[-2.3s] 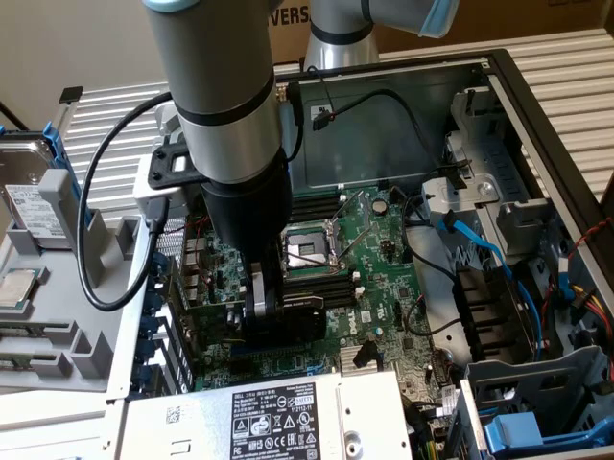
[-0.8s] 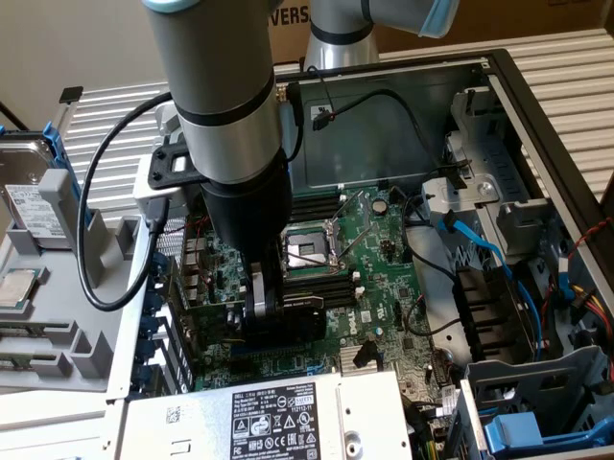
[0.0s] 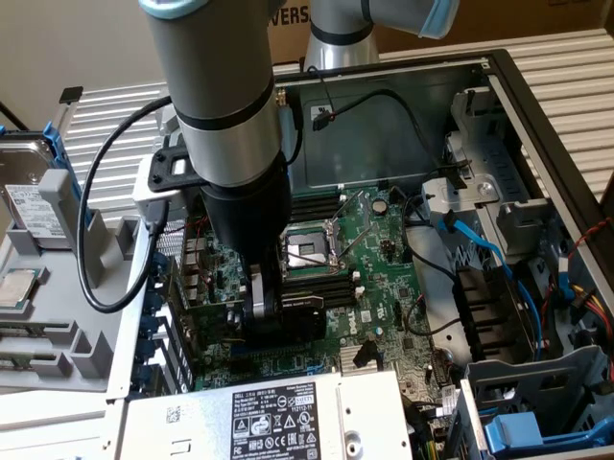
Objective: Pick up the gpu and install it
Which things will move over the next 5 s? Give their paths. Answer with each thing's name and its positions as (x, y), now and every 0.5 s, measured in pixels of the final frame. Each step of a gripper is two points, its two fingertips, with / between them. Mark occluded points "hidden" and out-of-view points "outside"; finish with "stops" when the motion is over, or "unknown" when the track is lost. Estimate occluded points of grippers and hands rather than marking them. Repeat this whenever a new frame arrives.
black two-finger gripper: (269, 333)/(267, 310) (269, 338)/(265, 303) (270, 344)/(264, 295) (271, 347)/(264, 292) (270, 345)/(263, 288) (269, 338)/(262, 280) (269, 325)/(260, 266) (268, 315)/(259, 257) (268, 307)/(258, 249) (267, 300)/(259, 253) (265, 293)/(260, 261)

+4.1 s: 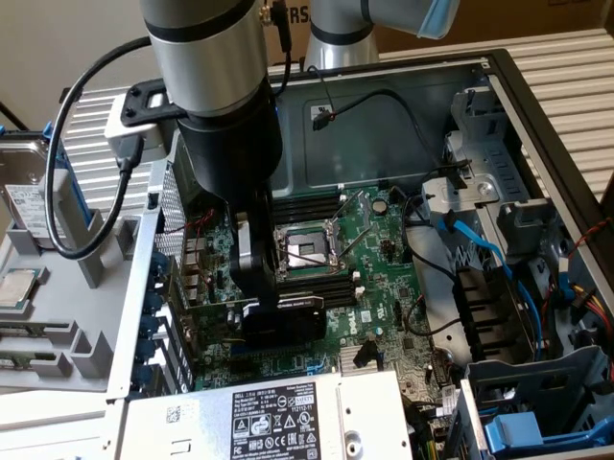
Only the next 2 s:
black two-finger gripper: (268, 306)/(258, 247) (266, 299)/(259, 255) (265, 291)/(260, 262) (264, 284)/(261, 270) (263, 280)/(262, 274)

